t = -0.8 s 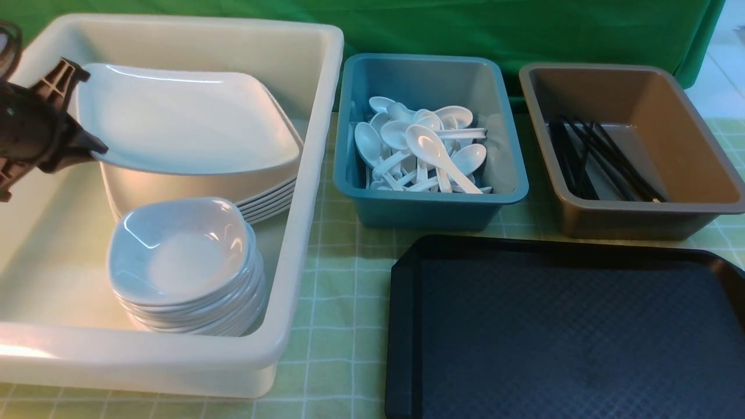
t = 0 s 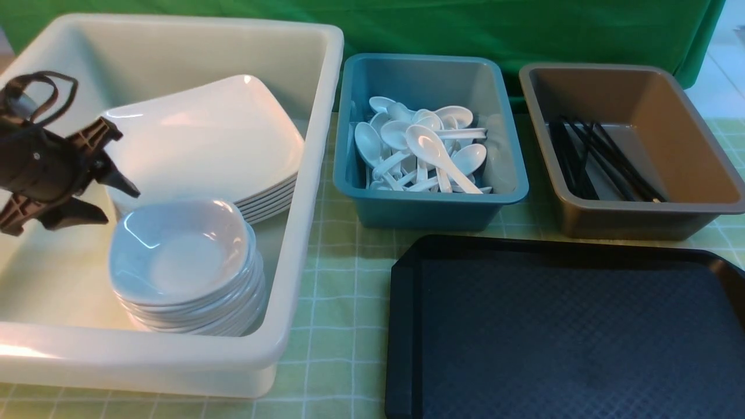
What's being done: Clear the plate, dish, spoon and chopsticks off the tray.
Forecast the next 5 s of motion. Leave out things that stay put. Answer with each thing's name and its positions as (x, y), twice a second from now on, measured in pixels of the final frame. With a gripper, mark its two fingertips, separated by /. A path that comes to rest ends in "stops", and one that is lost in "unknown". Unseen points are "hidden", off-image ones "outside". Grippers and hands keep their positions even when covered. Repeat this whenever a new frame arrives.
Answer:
robot's left gripper: (107, 211)/(133, 188) (57, 126)/(77, 115) (35, 91)/(35, 91) (35, 94)/(36, 94) (31, 103)/(32, 103) (32, 111)/(32, 111) (42, 130)/(42, 130) (32, 178)/(33, 178) (23, 285)/(24, 285) outside outside
robot's right gripper: outside outside outside outside (742, 315)/outside outside outside outside outside stops

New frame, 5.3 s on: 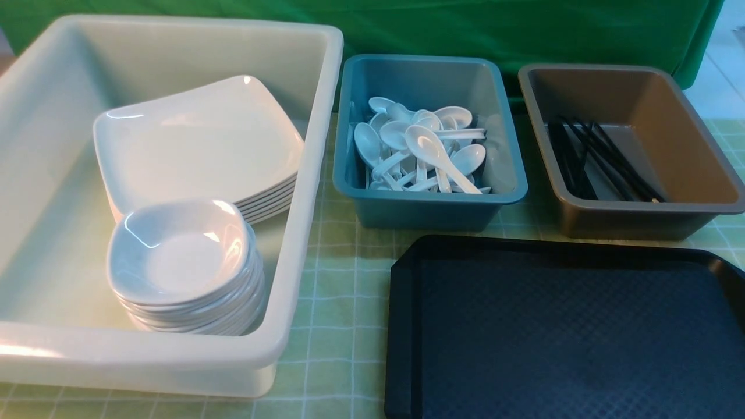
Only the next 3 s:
robot's left gripper: outside outside (9, 369)/(10, 369) (13, 380)/(14, 380) stops

